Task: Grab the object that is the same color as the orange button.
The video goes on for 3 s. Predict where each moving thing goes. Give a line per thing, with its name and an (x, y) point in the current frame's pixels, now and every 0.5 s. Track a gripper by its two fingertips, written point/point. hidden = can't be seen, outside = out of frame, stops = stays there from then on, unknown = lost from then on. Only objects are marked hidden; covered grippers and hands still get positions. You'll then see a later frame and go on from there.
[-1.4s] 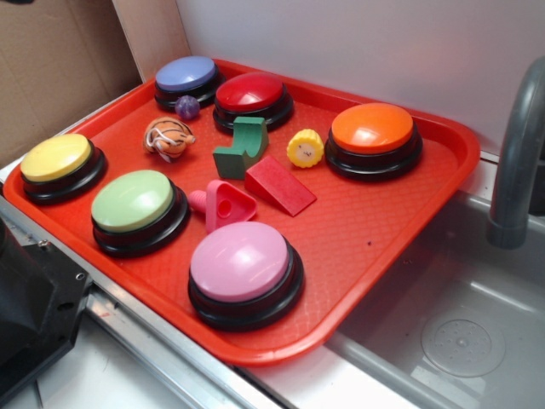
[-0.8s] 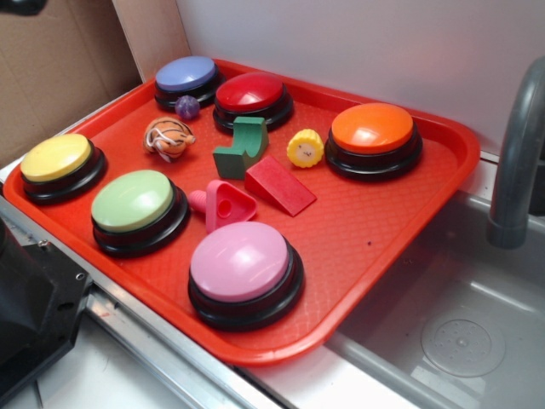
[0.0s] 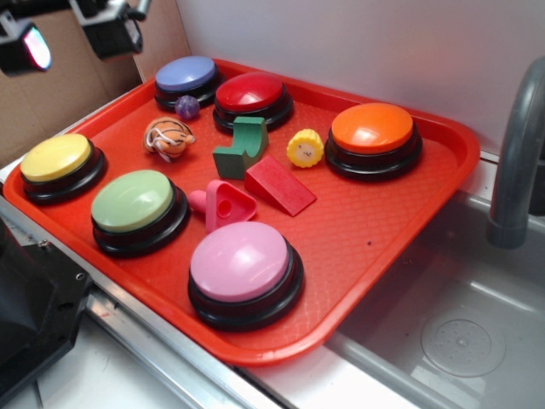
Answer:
orange plush tiger toy: (169, 139) (169, 139) (169, 139) (168, 141) (166, 146) (146, 127) (127, 93)
robot's right gripper: (49, 70)/(121, 54) (79, 107)/(143, 80) (112, 133)/(167, 104) (133, 154)/(185, 126) (141, 168)/(192, 142) (143, 157)/(180, 140) (121, 100)/(162, 95)

